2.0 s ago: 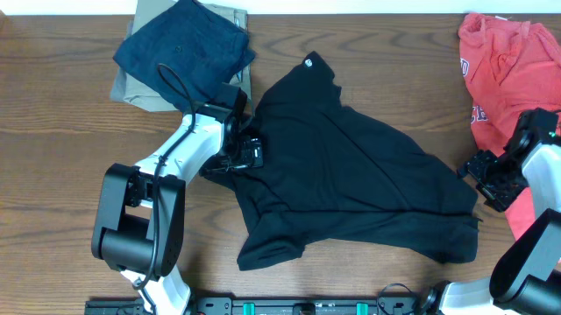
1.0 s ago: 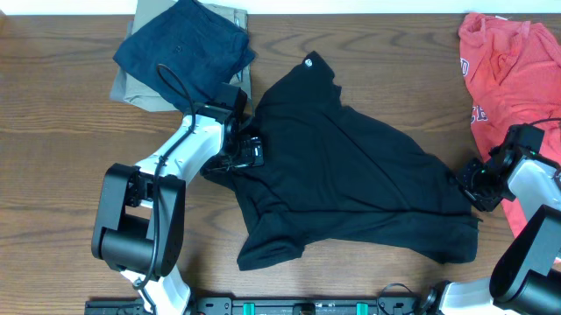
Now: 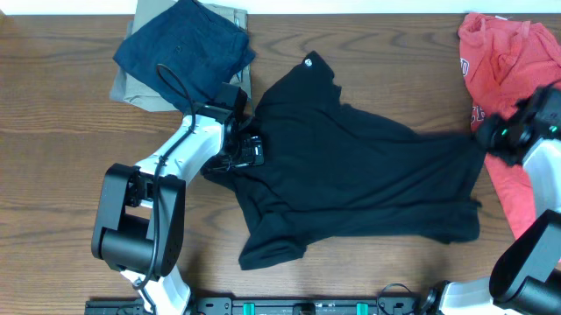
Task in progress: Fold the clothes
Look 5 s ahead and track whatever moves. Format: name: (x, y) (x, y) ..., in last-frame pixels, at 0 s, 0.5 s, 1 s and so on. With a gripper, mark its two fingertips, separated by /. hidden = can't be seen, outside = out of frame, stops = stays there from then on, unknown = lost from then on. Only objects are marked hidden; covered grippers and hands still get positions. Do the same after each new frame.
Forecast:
black t-shirt: (343, 171) (360, 147) stops
robot's left gripper: (226, 160)/(264, 155) (227, 159)/(264, 154) (225, 163)/(263, 158) (218, 172)/(259, 167) (264, 192)/(307, 198) (283, 236)/(323, 238) (297, 247)/(327, 249) (310, 254)/(311, 254) (294, 257)/(295, 257) (289, 249)/(290, 249) (289, 249)/(290, 249)
robot's right gripper: (482, 133)/(482, 133) (517, 74)/(517, 74) (492, 70)/(522, 101) (503, 107)/(538, 143) (492, 123)/(526, 157) (488, 119)/(521, 152) (485, 117)/(518, 150) (491, 116)/(519, 143) (482, 134)/(504, 155) (487, 148)/(503, 165) (491, 145)/(504, 160)

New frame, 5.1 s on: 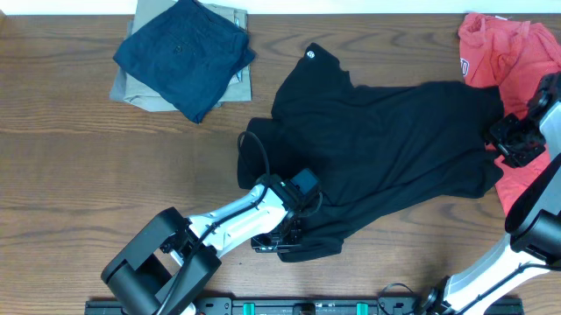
black t-shirt: (359, 146) (359, 147) (359, 147) (360, 152) (362, 158) (363, 162) (362, 165) (361, 168) (365, 164) (368, 158) (367, 157)
robot's left gripper: (289, 248)/(290, 248) (289, 248)/(290, 248) (286, 250)/(287, 250) (287, 237)/(288, 237) (276, 239)/(277, 239) (263, 247)/(264, 247) (256, 251)/(257, 251) (257, 253)/(258, 253) (258, 210)/(259, 210) (281, 174)/(282, 174) (289, 150)/(290, 150)
robot's right gripper: (490, 145)/(503, 160) (483, 152)/(492, 162) (485, 162)/(485, 162) (512, 152)/(512, 152) (513, 179)/(513, 179) (530, 204)/(531, 205) (516, 224)/(516, 225) (522, 226)/(522, 226) (512, 233)/(512, 233) (520, 222)/(520, 222) (514, 229)/(514, 229)

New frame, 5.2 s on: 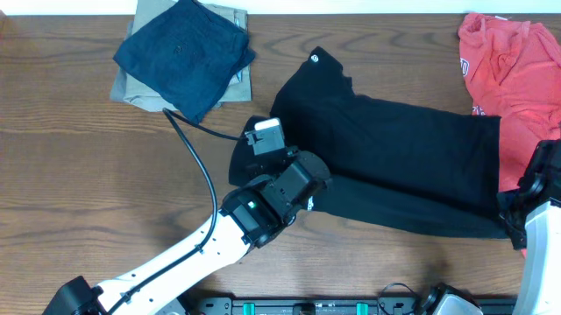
robot's left gripper: (289, 139)/(290, 139) (292, 137)/(294, 137) (277, 131)/(291, 126) (258, 131)/(299, 127) (254, 142)/(259, 142) (261, 161)/(265, 161) (239, 171)/(239, 171) (201, 171)/(201, 171) (237, 168)/(246, 165) (289, 189)/(324, 187) (309, 183)/(331, 181)
robot's right gripper: (517, 228)/(517, 228) (513, 222)/(513, 223) (510, 202)/(514, 219) (486, 179)/(510, 218) (460, 200)/(464, 204) (434, 195)/(439, 199) (428, 196)/(436, 202) (417, 194)/(441, 209) (436, 189)/(471, 219) stops

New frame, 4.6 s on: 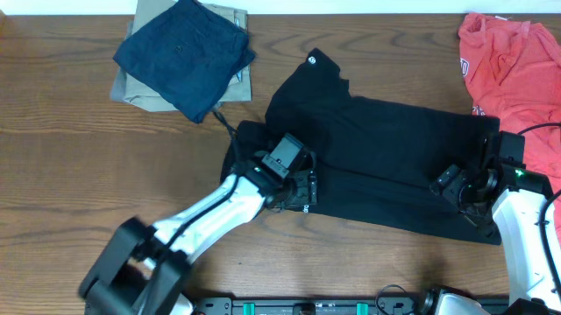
robot's left gripper: (295, 191)/(326, 189) (307, 183)/(329, 181) (312, 183)/(324, 181) (318, 176)/(321, 175) (321, 156)/(324, 156) (319, 144)/(329, 144) (298, 165)/(313, 163) (303, 172)/(313, 169) (299, 162)/(306, 160) (300, 137)/(308, 137) (286, 145)/(291, 145)

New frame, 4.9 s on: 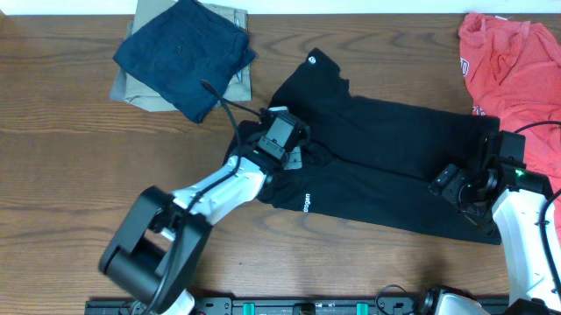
robot's left gripper: (292, 142)/(297, 142) (282, 150)/(290, 149) (293, 157)/(299, 156) (292, 151)/(298, 150) (296, 136)/(303, 136) (296, 128)/(302, 127) (301, 117)/(307, 116) (284, 137)/(291, 137) (301, 151)/(308, 150) (307, 142)/(314, 141) (311, 137)/(317, 136)
robot's right gripper: (437, 189)/(472, 218) (437, 188)/(472, 217) (437, 188)/(473, 217) (437, 188)/(473, 217) (437, 190)/(472, 218) (437, 190)/(472, 218) (436, 191)/(472, 220) (435, 189)/(470, 217) (434, 188)/(469, 216) (433, 189)/(468, 216) (427, 194)/(461, 222)

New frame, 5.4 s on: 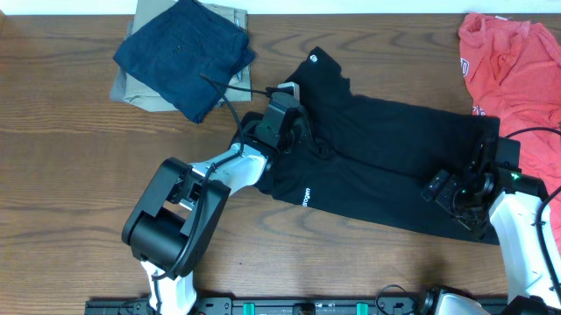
robot's left gripper: (314, 112)/(320, 111) (301, 129)/(308, 129) (312, 152)/(318, 151) (306, 155)/(313, 155) (306, 155)/(312, 155) (304, 154)/(311, 154) (304, 155)/(311, 155) (293, 126)/(315, 130) (291, 42)/(326, 55) (298, 73)/(320, 80) (284, 116)/(289, 117)
robot's right gripper: (426, 195)/(461, 223) (447, 198)/(476, 233) (468, 195)/(490, 231) (484, 192)/(499, 224) (481, 194)/(494, 221) (487, 180)/(493, 196) (492, 148)/(509, 185) (505, 108)/(529, 141) (466, 110)/(496, 137) (453, 132)/(471, 145) (428, 138)/(446, 148)

